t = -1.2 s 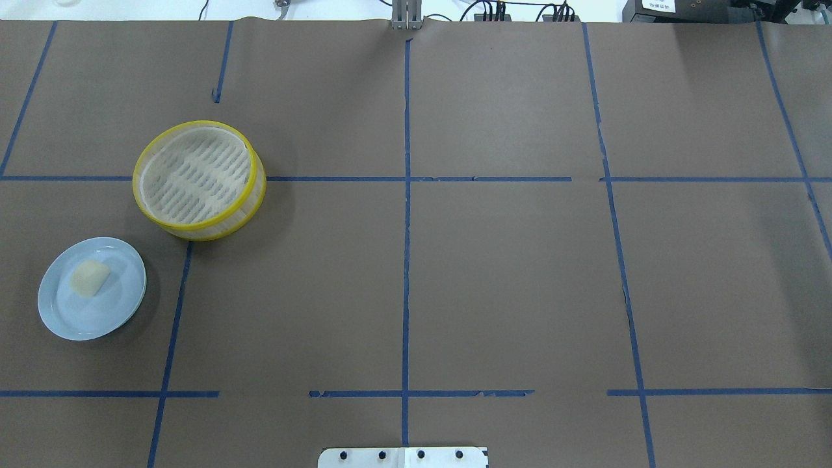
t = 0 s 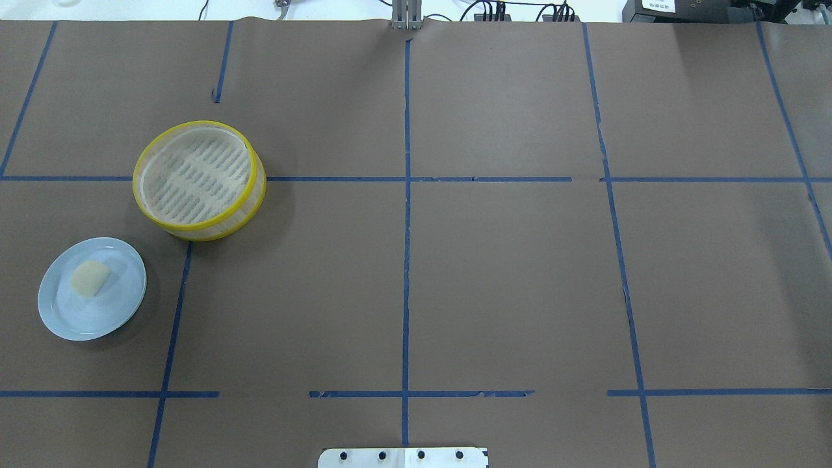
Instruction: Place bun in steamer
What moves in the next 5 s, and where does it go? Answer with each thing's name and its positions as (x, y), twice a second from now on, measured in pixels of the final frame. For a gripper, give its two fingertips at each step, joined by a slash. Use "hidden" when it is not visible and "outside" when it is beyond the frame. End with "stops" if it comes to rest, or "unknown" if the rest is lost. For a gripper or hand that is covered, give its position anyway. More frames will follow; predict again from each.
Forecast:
white bun: (90, 277) (90, 277) (90, 277) (90, 277) (90, 277) (90, 277) (90, 277) (90, 277) (92, 277) (94, 248) (121, 188)
robot's left gripper: outside (13, 179)/(63, 182) (73, 240)/(123, 249) (67, 256)/(114, 270) (69, 259)/(115, 273) (73, 260)/(114, 272) (71, 262)/(111, 274) (71, 265)/(105, 275) (78, 268)/(98, 274) (87, 241)/(102, 245) (119, 171)/(135, 173)

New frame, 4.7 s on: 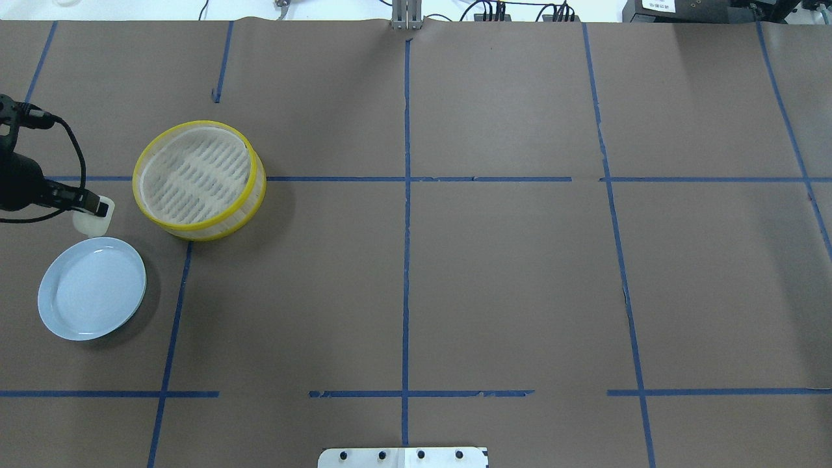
white bun: (94, 216) (143, 166) (184, 173) (198, 183) stops
robot's left gripper: (91, 208)/(106, 211) (139, 156)/(155, 156) (179, 164)/(194, 162) (192, 182)/(209, 180) (184, 180)/(214, 176) (133, 135)/(183, 132) outside/(24, 83) outside outside outside outside

